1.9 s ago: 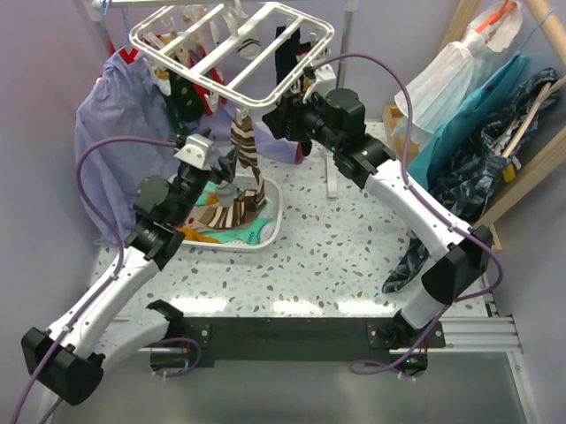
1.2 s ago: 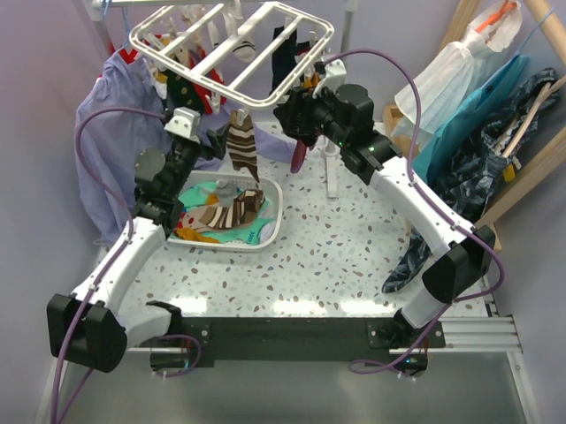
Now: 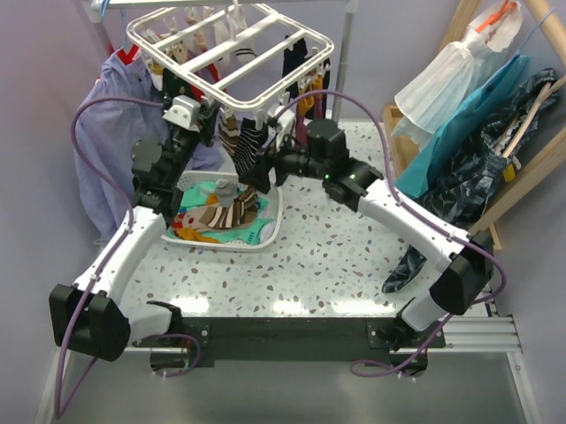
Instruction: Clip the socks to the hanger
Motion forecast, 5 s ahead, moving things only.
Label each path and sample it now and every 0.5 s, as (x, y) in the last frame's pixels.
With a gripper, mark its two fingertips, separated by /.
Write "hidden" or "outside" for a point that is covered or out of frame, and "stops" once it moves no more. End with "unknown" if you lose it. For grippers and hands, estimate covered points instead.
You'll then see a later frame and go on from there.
white clip hanger: (230, 53) (231, 53) (232, 55) (234, 58) (237, 58) (224, 57) (222, 56) (220, 56) (218, 56) (219, 56) (225, 54)
robot's left gripper: (213, 100)/(218, 102) (222, 108)/(227, 111) (235, 112)/(240, 115) (240, 119)/(245, 123) (241, 123)/(245, 126) (239, 124)/(244, 127) (240, 128)/(245, 131) (240, 131)/(245, 134) (240, 130)/(244, 133) (239, 130)/(244, 133) (241, 146)/(255, 155)
robot's right gripper: (239, 179)/(252, 162) (231, 189)/(249, 177) (287, 138)/(307, 137) (289, 161)/(308, 152) (246, 154)/(258, 138) (230, 126)/(247, 117) (228, 122)/(246, 115) (232, 125)/(249, 122) (229, 121)/(246, 118) (231, 118)/(239, 117) (240, 109)/(247, 108)

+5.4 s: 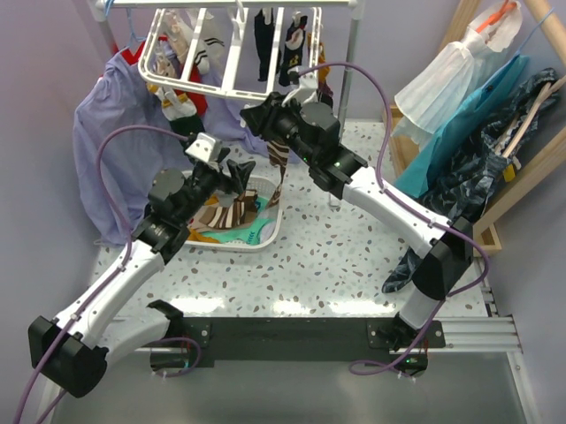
robot's left gripper: (230, 149)/(254, 161) (223, 162)/(249, 170) (235, 130)/(254, 137) (250, 121)/(254, 123) (249, 119)/(254, 122) (249, 119)/(254, 122) (245, 120)/(254, 125) (217, 146)/(241, 150) (208, 211)/(229, 207) (203, 225)/(214, 218) (205, 221)/(214, 214)
robot's right gripper: (242, 112)/(249, 111) (245, 111)/(252, 110) (247, 113)/(254, 112) (247, 113)/(253, 112) (245, 106)/(260, 106) (248, 105)/(260, 105) (253, 106)/(256, 106) stops

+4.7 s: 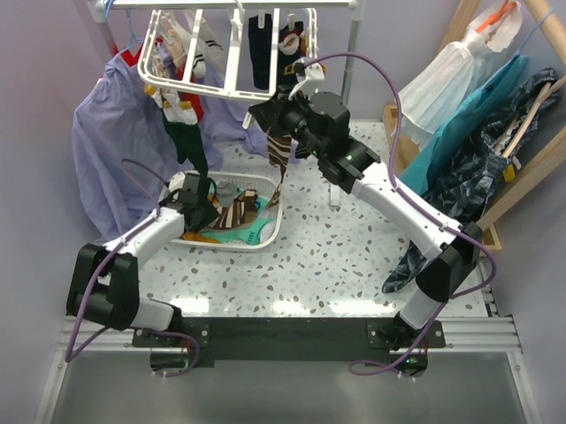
brown striped sock: (230, 213) (231, 212) (229, 211) (228, 210) (228, 210) (232, 212) (234, 212) (234, 211) (230, 206) (232, 197) (237, 187)
robot's left gripper: (203, 223)/(213, 216) (206, 222)/(213, 215) (204, 213)/(204, 213) (194, 194)/(194, 194) (208, 204)/(211, 203) (222, 204)/(228, 202) (223, 208)/(234, 204) (225, 210)/(232, 208) (221, 196)/(221, 196) (214, 159)/(214, 159) (238, 153)/(238, 153)

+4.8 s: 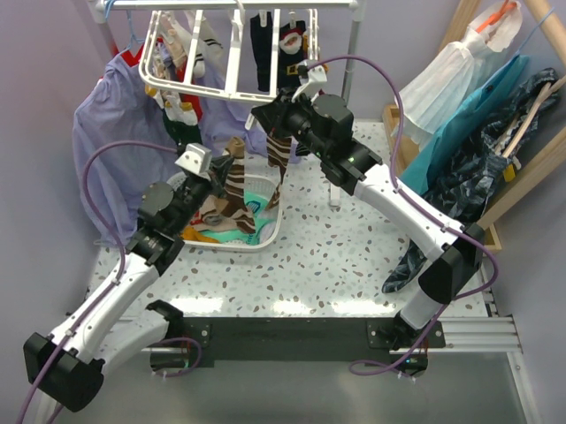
brown striped sock: (234, 191) (242, 178) (246, 171) (246, 170) (247, 167) (248, 166) (251, 161) (256, 153) (248, 156) (245, 152) (243, 153)
robot's left gripper: (232, 156)/(232, 156) (241, 145)/(241, 145) (244, 142)/(244, 142) (246, 141)/(246, 141) (245, 134)/(245, 134) (244, 128)/(244, 128) (244, 128)/(246, 130) (215, 114)/(245, 130) (125, 146)/(170, 153) (112, 207)/(153, 207) (121, 211)/(160, 208)
robot's right gripper: (254, 110)/(257, 109) (252, 109)/(255, 108) (252, 109)/(255, 108) (252, 110)/(255, 109) (251, 111)/(254, 110) (251, 110)/(253, 109) (238, 118)/(263, 110) (270, 108)/(303, 94) (345, 137)/(386, 122) (373, 186)/(413, 175) (367, 190)/(405, 180)

